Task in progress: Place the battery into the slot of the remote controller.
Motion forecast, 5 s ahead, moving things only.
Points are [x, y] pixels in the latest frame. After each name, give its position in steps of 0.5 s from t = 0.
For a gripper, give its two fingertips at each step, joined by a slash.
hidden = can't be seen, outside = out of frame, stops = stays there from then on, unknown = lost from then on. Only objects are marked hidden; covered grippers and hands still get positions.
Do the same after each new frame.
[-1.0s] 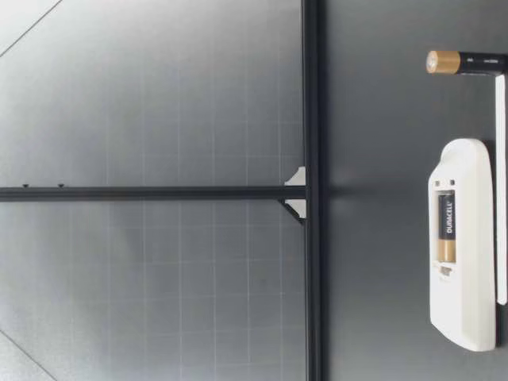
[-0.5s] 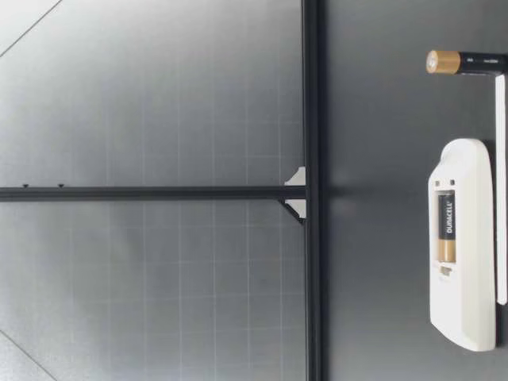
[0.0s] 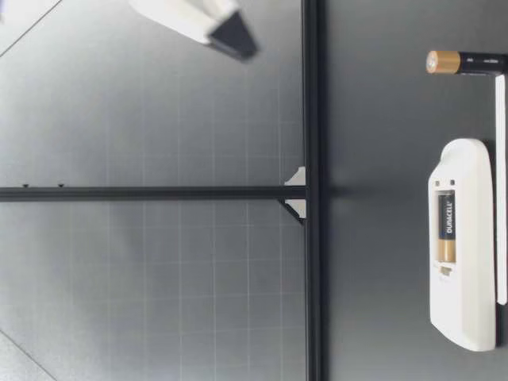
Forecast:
black and copper battery: [467, 64] [467, 64] [467, 64] [467, 64] [467, 64] [467, 64] [380, 130] [366, 167] [395, 193] [408, 202] [431, 212]
robot's left gripper: outside outside outside outside outside outside outside [319, 345]/[319, 345] [382, 334]/[382, 334] [407, 329]/[407, 329] [407, 329]/[407, 329]
robot's right gripper: [210, 39]/[210, 40] [310, 41]/[295, 56] [389, 46]/[361, 61] [429, 49]/[394, 63] [436, 53]/[409, 63] [427, 56]/[414, 61] [338, 110]/[331, 113] [325, 145]/[319, 145] [357, 173]/[349, 172] [372, 184]/[364, 183] [398, 192]/[388, 190]

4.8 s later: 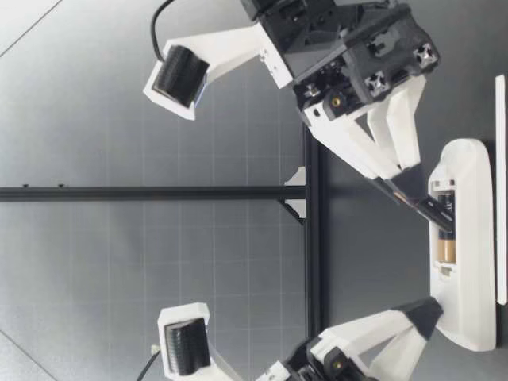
black and copper battery: [425, 206] [441, 221] [445, 225] [446, 223] [447, 222] [447, 222] [447, 223] [449, 226] [452, 227] stops
robot's left gripper: [407, 330]/[407, 330] [407, 330]/[407, 330] [407, 330]/[407, 330] [407, 330]/[407, 330] [407, 330]/[407, 330] [407, 328]/[407, 328] [408, 329]/[408, 329] [409, 330]/[409, 330] [409, 330]/[409, 330] [366, 285]/[366, 285] [405, 241]/[405, 241]
robot's right gripper: [389, 188]/[380, 186] [409, 201]/[399, 199] [424, 202]/[412, 200] [395, 213]/[372, 204] [329, 176]/[352, 154] [370, 156]/[372, 154] [401, 171]/[402, 170] [414, 182]/[416, 181] [421, 178]/[423, 176] [332, 147]/[332, 146] [331, 119]/[331, 117]

